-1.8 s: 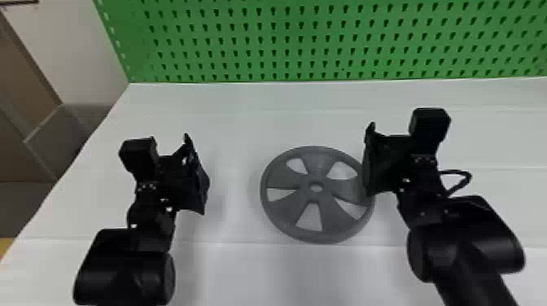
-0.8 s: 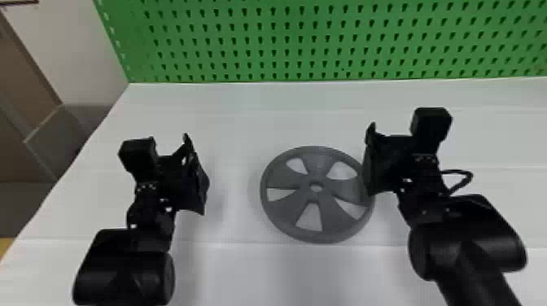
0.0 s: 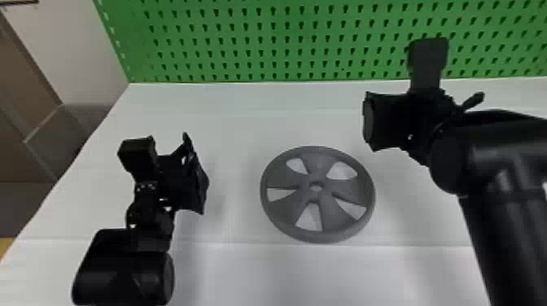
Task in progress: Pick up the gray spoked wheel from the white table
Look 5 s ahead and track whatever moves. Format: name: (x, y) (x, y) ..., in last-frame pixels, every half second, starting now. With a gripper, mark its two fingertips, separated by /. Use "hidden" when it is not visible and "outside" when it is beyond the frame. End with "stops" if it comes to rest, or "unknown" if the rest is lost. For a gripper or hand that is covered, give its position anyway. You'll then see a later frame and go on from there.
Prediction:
robot's left gripper: (160, 139)/(190, 137) (159, 138)/(189, 136) (158, 137)/(188, 135) (163, 131)/(193, 131) (167, 128)/(197, 128) stops
robot's right gripper: (372, 104)/(423, 102) (371, 108)/(420, 103) (376, 125)/(423, 119) (387, 152)/(433, 144) (385, 164)/(430, 158) (379, 173)/(423, 166) (378, 175)/(421, 167) (375, 176)/(418, 170) (382, 182)/(429, 181) (365, 180)/(413, 187) (360, 185)/(406, 196)

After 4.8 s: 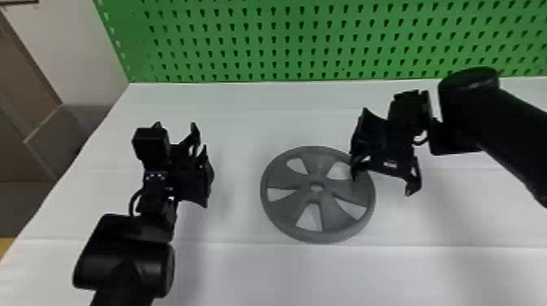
robot's left gripper: (167, 126)/(197, 127) (167, 126)/(197, 127) (166, 127)/(196, 128) (163, 127)/(193, 128) (156, 128)/(187, 128) (150, 128)/(181, 128) (147, 129)/(178, 128) (149, 128)/(180, 128) stops
robot's right gripper: (361, 184)/(407, 195) (361, 185)/(407, 198) (357, 184)/(402, 198) (357, 184)/(400, 199) (355, 183)/(398, 197) (352, 184)/(397, 197) (343, 193)/(387, 206) (350, 198)/(394, 214) (352, 199)/(397, 216) (353, 199)/(400, 216) (354, 204)/(396, 221)

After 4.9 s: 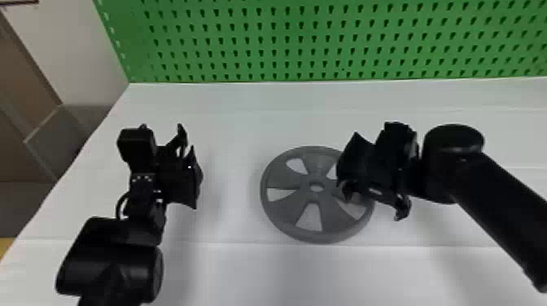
gray spoked wheel: (317, 193) (317, 193) (317, 193) (317, 193) (317, 193) (317, 193) (317, 193) (319, 193) (320, 193) (320, 193) (322, 182)
robot's right gripper: (354, 202)/(397, 219) (354, 208)/(397, 226) (350, 207)/(391, 226) (350, 205)/(390, 223) (354, 214)/(380, 227) (358, 212)/(379, 222) (361, 214)/(379, 222) (361, 214)/(378, 222) (372, 214)/(377, 216) (372, 214)/(377, 216) (374, 208)/(378, 209)

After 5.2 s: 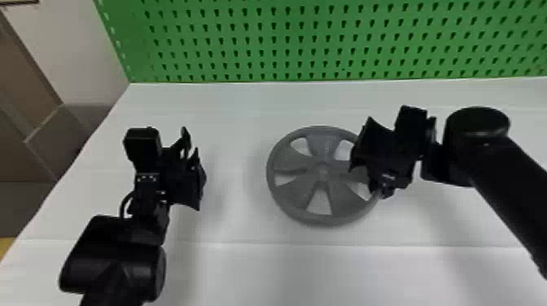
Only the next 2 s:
gray spoked wheel: (324, 175) (331, 145) (331, 128) (331, 113) (337, 104)
robot's right gripper: (377, 196)/(381, 197) (384, 164)/(388, 166) (381, 148)/(385, 150) (382, 126)/(386, 127) (395, 113)/(399, 114)

